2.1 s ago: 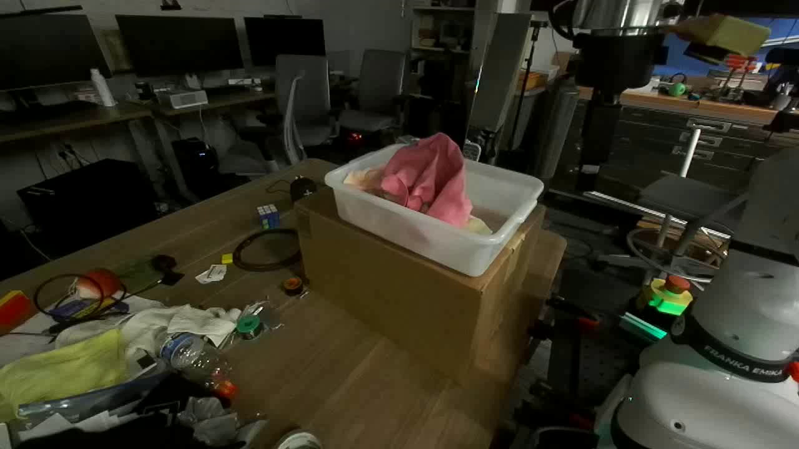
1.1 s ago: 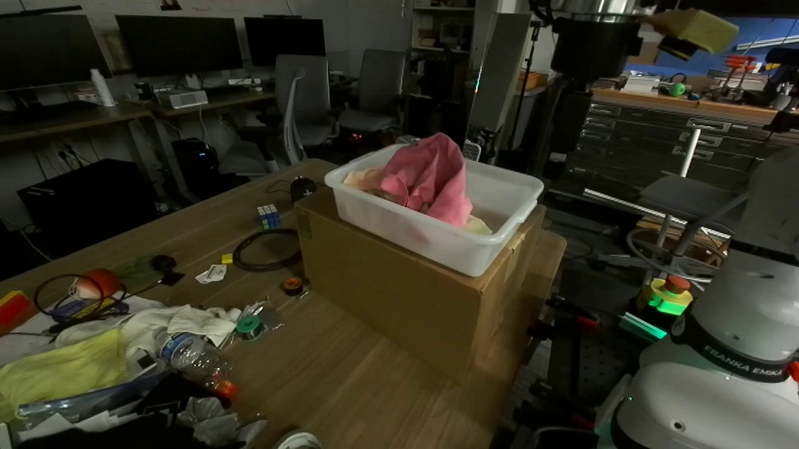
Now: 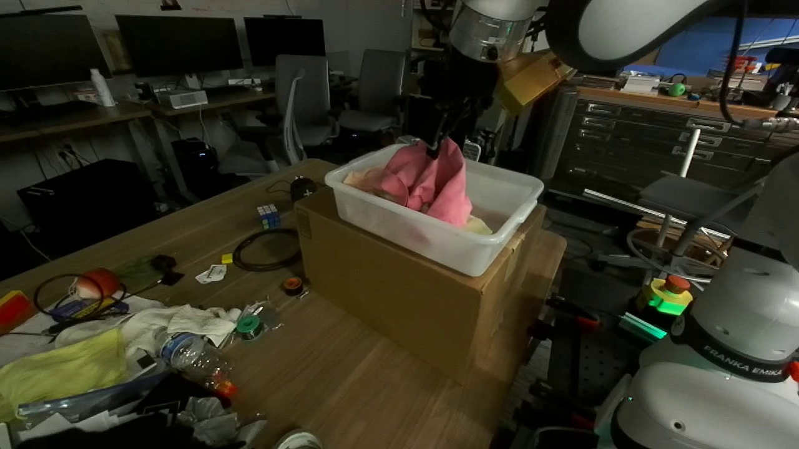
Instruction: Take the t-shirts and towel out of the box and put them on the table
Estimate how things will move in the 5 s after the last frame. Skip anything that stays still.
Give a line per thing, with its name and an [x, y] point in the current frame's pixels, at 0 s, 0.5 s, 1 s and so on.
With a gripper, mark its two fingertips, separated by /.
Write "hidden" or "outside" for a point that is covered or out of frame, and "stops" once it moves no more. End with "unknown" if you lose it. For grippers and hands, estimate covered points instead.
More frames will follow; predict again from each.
pink t-shirt: [426, 183] [426, 185] [426, 185] [426, 190] [423, 192] [421, 184] [431, 139] [448, 88] [422, 162] [388, 317] [379, 401]
gripper: [464, 131]/[432, 154] [454, 140]/[422, 161] [443, 151]/[413, 171] [433, 167]/[410, 184] [420, 184]/[414, 188] [419, 171]/[416, 173] [423, 94]/[421, 95] [433, 34]/[431, 35] [396, 110]/[394, 112] [369, 159]/[365, 176] [391, 127]/[382, 174]

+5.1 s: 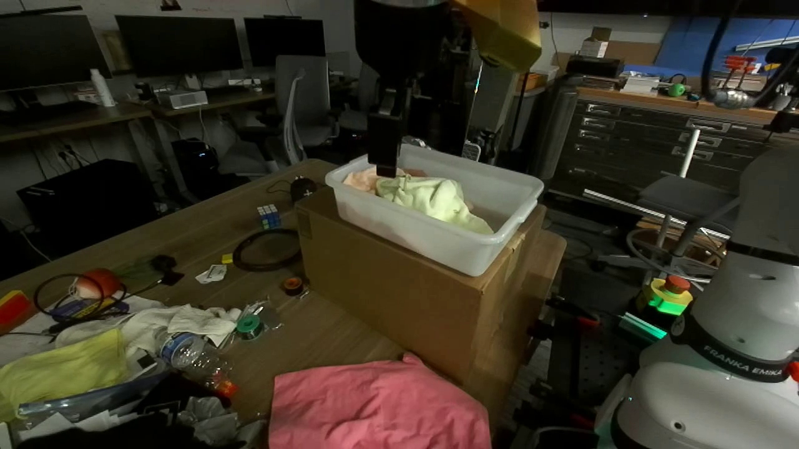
pale green towel: [434, 206] [434, 206] [434, 206] [434, 206] [434, 207] [433, 207] [429, 203] [427, 201] [429, 203] [433, 201] [437, 178]
gripper: [397, 121]/[385, 169] [452, 124]/[429, 156] [474, 159]/[448, 181] [465, 178]/[442, 199] [453, 190]/[434, 214] [444, 195]/[426, 220] [436, 187]/[413, 209] [436, 184]/[411, 206] [433, 192]/[414, 208] [430, 201]/[425, 205] [435, 177]/[432, 180]

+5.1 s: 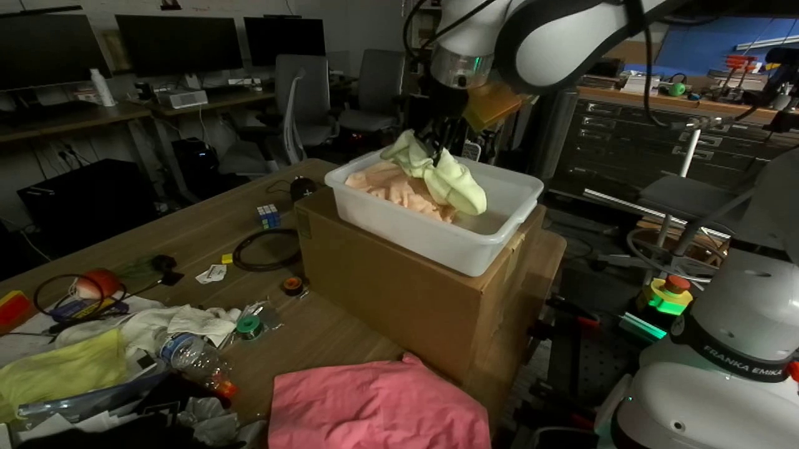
pale green towel: [438, 172] [448, 130] [434, 128] [400, 175] [389, 305] [395, 435] stops
gripper: [437, 162]/[433, 164] [451, 95]/[446, 96] [441, 95]/[436, 98] [391, 134]/[387, 139] [396, 210]/[397, 235] [417, 192]/[442, 247] [436, 131]/[432, 167] [447, 124]/[427, 146] [428, 142]/[406, 161] [416, 161]/[397, 181] [413, 179]/[395, 200]

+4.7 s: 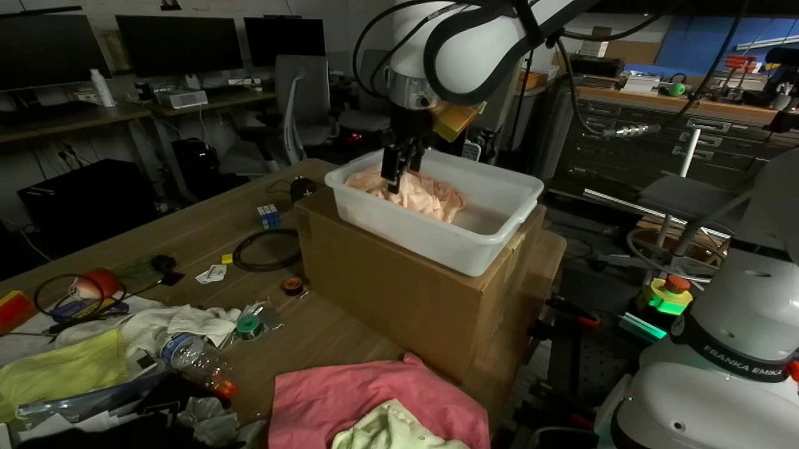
peach t-shirt: [404, 195] [404, 195] [404, 197] [403, 194] [393, 177] [385, 113] [375, 76] [338, 148] [345, 382] [362, 430] [362, 430]
gripper: [413, 169]/[394, 190] [414, 188]/[395, 209] [409, 192]/[392, 211] [402, 195]/[393, 204] [397, 176]/[394, 178] [399, 100]/[395, 101] [392, 61]/[387, 64] [351, 113]/[347, 118] [360, 183]/[362, 214] [432, 171]/[447, 219] [498, 158]/[492, 195]

